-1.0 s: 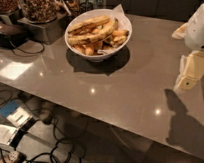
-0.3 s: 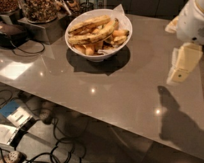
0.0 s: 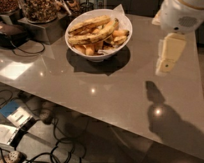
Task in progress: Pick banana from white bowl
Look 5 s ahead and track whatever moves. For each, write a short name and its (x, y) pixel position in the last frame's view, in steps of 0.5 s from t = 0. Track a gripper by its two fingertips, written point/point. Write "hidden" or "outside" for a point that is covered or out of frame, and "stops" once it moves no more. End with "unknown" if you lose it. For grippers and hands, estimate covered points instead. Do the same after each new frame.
robot gripper: (161, 75)/(161, 60) (147, 63)/(147, 49) (139, 56)/(139, 42) (119, 42)/(119, 29) (109, 39)/(108, 25) (102, 38)/(102, 25) (92, 34)/(93, 22) (89, 35)/(89, 23) (86, 40)/(87, 27) (88, 42)/(88, 29) (89, 44)/(89, 31)

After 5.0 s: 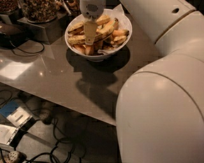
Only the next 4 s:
robot gripper: (89, 44)/(89, 31) (91, 45)/(91, 32) (91, 46)/(91, 33) (89, 46)/(89, 35) (88, 45)/(88, 37) (89, 43)/(89, 35) (94, 40)/(94, 32) (94, 41)/(94, 32) (97, 44)/(97, 34)

